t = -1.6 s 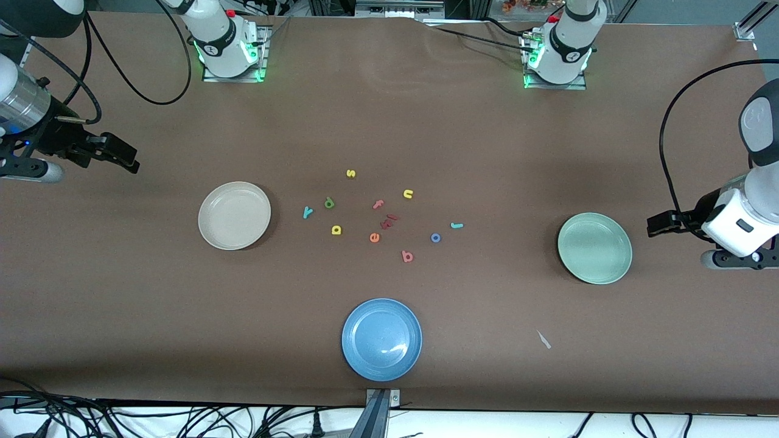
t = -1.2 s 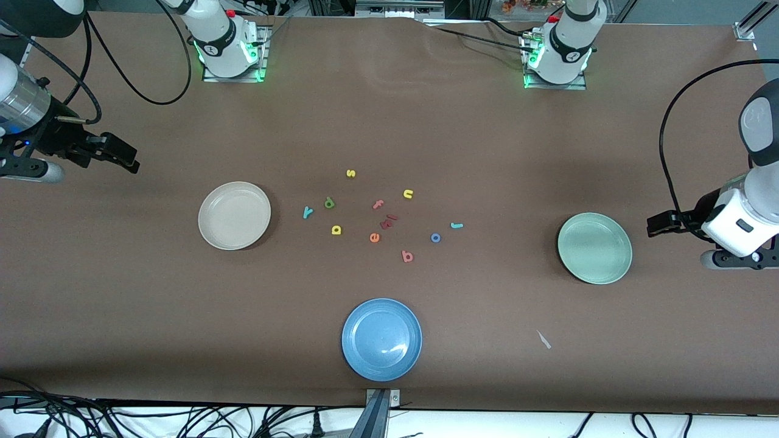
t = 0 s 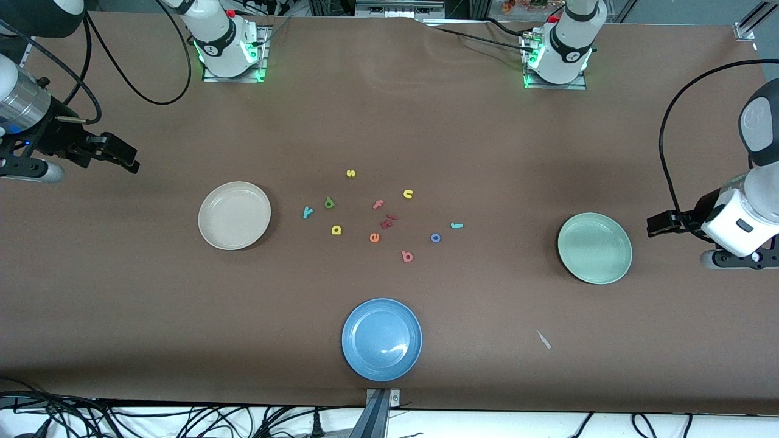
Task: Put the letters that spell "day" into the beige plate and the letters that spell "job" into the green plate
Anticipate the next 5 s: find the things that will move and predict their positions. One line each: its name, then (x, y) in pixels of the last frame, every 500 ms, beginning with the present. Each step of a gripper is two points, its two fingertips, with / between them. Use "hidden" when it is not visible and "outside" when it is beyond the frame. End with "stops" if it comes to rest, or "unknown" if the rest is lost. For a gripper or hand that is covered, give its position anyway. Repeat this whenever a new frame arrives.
robot's left gripper: (650, 232)/(696, 231) (650, 232)/(695, 231) (603, 234)/(646, 232) (515, 246)/(550, 239) (456, 239)/(486, 228) (459, 240)/(475, 216) (451, 237)/(457, 215) (452, 232)/(453, 227) (477, 234)/(479, 231) (580, 231)/(583, 228) (597, 243)/(600, 240)
robot's right gripper: (92, 165)/(136, 170) (92, 165)/(136, 170) (91, 165)/(136, 170) (91, 165)/(136, 170) (91, 165)/(136, 170) (133, 181)/(176, 184) (250, 204)/(284, 215) (284, 205)/(309, 223) (296, 206)/(316, 224) (296, 205)/(315, 222) (303, 211)/(312, 219)

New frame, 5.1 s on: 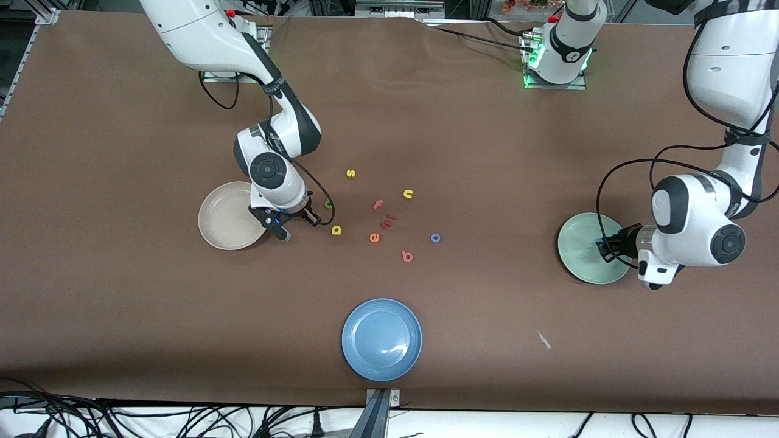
blue letter o: (435, 237) (435, 237) (435, 237) hidden hidden hidden hidden hidden hidden hidden (575, 246)
robot's left gripper: (598, 244)/(602, 241) (589, 262)/(610, 244) (495, 251)/(522, 231) (441, 240)/(467, 225) (434, 240)/(457, 227) (429, 245)/(452, 231) (428, 241)/(446, 230) (436, 242)/(443, 238) (534, 241)/(542, 236) (583, 243)/(590, 238) (576, 250)/(594, 240)
robot's right gripper: (304, 212)/(311, 218) (305, 213)/(309, 217) (291, 212)/(294, 215) (242, 215)/(246, 217) (223, 213)/(239, 220) (273, 200)/(297, 220) (306, 193)/(323, 213) (321, 192)/(335, 209) (327, 199)/(334, 207) (316, 200)/(324, 208) (245, 206)/(255, 212)

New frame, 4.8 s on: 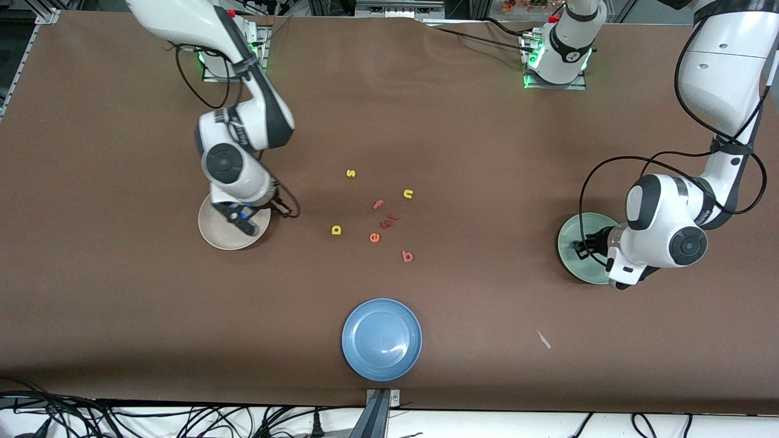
red letter b: (407, 255) (407, 255) (407, 255) hidden hidden hidden hidden hidden hidden hidden (599, 234)
robot's left gripper: (576, 244)/(586, 238) (543, 259)/(571, 243) (449, 267)/(481, 255) (410, 265)/(442, 259) (399, 258)/(429, 255) (399, 257)/(426, 254) (401, 259)/(424, 256) (407, 260)/(416, 259) (419, 267)/(428, 265) (522, 250)/(532, 247) (597, 236)/(606, 234)
robot's right gripper: (275, 202)/(284, 209) (229, 207)/(240, 214) (225, 204)/(250, 220) (226, 209)/(254, 226) (226, 210)/(254, 226) (225, 210)/(254, 227) (246, 203)/(273, 223) (267, 199)/(291, 221) (303, 208)/(320, 231) (321, 216)/(335, 235) (328, 219)/(340, 236)

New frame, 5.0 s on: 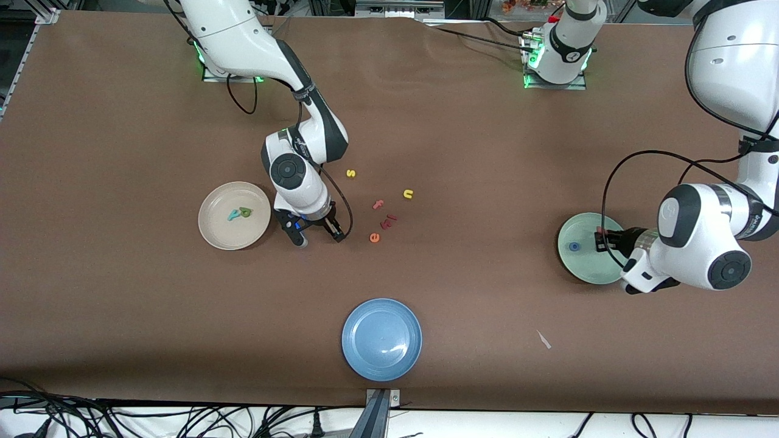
robot's left gripper: (597, 236)/(606, 234) (588, 238)/(603, 235) (621, 242)/(659, 235) (651, 214)/(696, 208) (655, 207)/(703, 202) (651, 202)/(698, 196) stops
robot's right gripper: (328, 219)/(340, 236) (331, 224)/(338, 234) (330, 225)/(336, 232) (280, 215)/(289, 222) (225, 197)/(234, 202) (215, 193)/(234, 202) (205, 197)/(235, 209) (168, 189)/(205, 199) (132, 164)/(176, 171) (116, 160)/(163, 161) (103, 155)/(148, 156)

